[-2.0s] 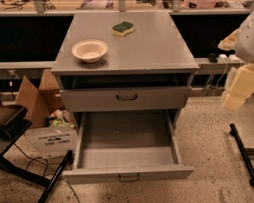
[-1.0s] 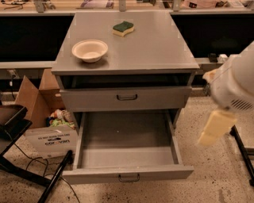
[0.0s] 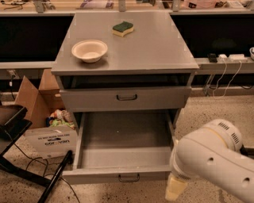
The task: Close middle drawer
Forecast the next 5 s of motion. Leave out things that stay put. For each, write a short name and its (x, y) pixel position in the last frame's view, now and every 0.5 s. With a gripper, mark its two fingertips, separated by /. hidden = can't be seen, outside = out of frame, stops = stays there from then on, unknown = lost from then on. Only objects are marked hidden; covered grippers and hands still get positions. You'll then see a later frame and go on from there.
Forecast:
gray drawer with black handle: (127, 145) (127, 145) (127, 145) (127, 145) (127, 145) (127, 145) (127, 145) (127, 145) (127, 143) (127, 140) (127, 138)
robot gripper: (175, 141)/(170, 198) (173, 149)/(167, 200) (164, 170)/(158, 201) (161, 180)/(155, 201) (161, 186)/(157, 201) (162, 189)/(160, 197) (164, 188)/(163, 193) (161, 184)/(159, 189) (157, 176)/(155, 182) (156, 171)/(153, 176) (155, 166)/(153, 171)

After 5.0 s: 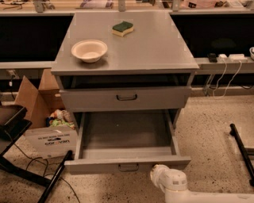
gray drawer with black handle: (127, 138) (127, 136) (127, 133) (126, 130) (127, 128) (126, 126) (126, 124) (126, 124) (126, 124) (126, 123) (126, 121)
robot gripper: (155, 166)/(153, 171) (156, 163)/(154, 168) (157, 158)/(155, 162) (155, 154)/(153, 158) (154, 150)/(152, 154) (153, 145)/(151, 149) (152, 142)/(150, 147) (152, 142)/(150, 147) (152, 142)/(150, 147) (152, 139)/(149, 156) (154, 128)/(148, 163)

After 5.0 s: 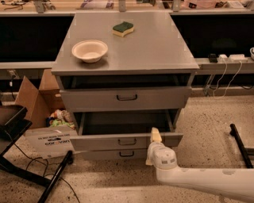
gray drawer with black handle: (126, 121) (126, 121) (126, 121) (126, 120) (126, 119) (126, 117) (126, 115) (126, 113) stops
robot gripper: (154, 128)/(148, 163) (153, 131)/(148, 159) (151, 138)/(149, 150) (151, 140)/(149, 145) (150, 136)/(149, 140) (150, 134)/(148, 138) (150, 132)/(148, 136) (149, 129)/(148, 134) (149, 128)/(148, 133) (149, 128)/(148, 133) (148, 128)/(146, 142)

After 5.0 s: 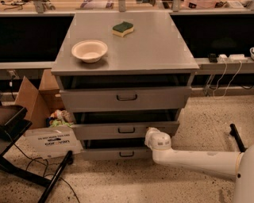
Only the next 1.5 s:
robot gripper: (148, 128)/(146, 142) (150, 127)/(146, 147) (150, 128)/(148, 145) (151, 131)/(149, 139)

